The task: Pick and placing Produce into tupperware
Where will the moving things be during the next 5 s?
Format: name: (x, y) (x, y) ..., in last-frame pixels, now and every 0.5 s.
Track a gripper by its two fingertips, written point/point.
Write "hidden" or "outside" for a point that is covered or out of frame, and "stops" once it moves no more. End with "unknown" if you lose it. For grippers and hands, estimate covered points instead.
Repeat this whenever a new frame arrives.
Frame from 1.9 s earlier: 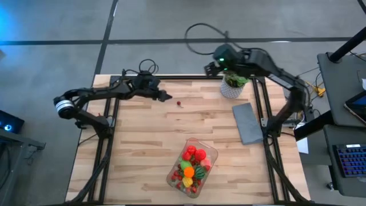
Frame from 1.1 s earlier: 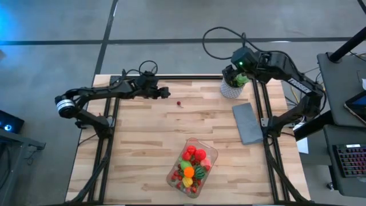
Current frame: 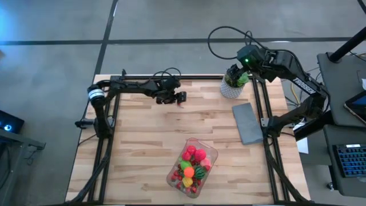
small dark red cherry: (179, 104) (179, 104) (179, 104) (179, 104) hidden hidden hidden (198, 137) hidden hidden hidden
robot's left gripper: (175, 101)/(181, 101) (175, 103)/(181, 102) (176, 102)/(180, 102) (177, 103)/(181, 103) (177, 104)/(181, 104) (178, 104)/(180, 104) (189, 106)/(191, 107) (199, 134)/(199, 135) (193, 152)/(195, 154) (193, 152)/(197, 158) (194, 146)/(193, 156)
robot's right gripper: (233, 66)/(245, 58) (235, 66)/(247, 58) (234, 68)/(246, 61) (235, 69)/(246, 61) (235, 69)/(246, 61) (235, 69)/(246, 61) (234, 69)/(245, 60) (229, 81)/(239, 74) (234, 99)/(243, 92) (235, 104)/(243, 96) (235, 115)/(237, 104)

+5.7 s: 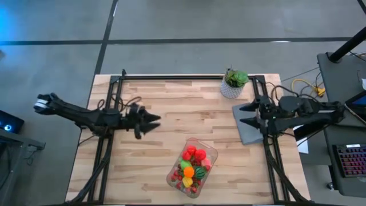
robot's left gripper: (162, 119)/(161, 126) (146, 124)/(141, 132) (147, 126)/(143, 134) (150, 128)/(146, 136) (153, 131)/(151, 140) (156, 135)/(155, 144) (155, 138)/(155, 147) (154, 140)/(154, 147) (159, 140)/(158, 147) stops
robot's right gripper: (239, 121)/(238, 110) (245, 127)/(240, 116) (245, 130)/(239, 119) (236, 132)/(232, 122) (231, 126)/(230, 116) stops

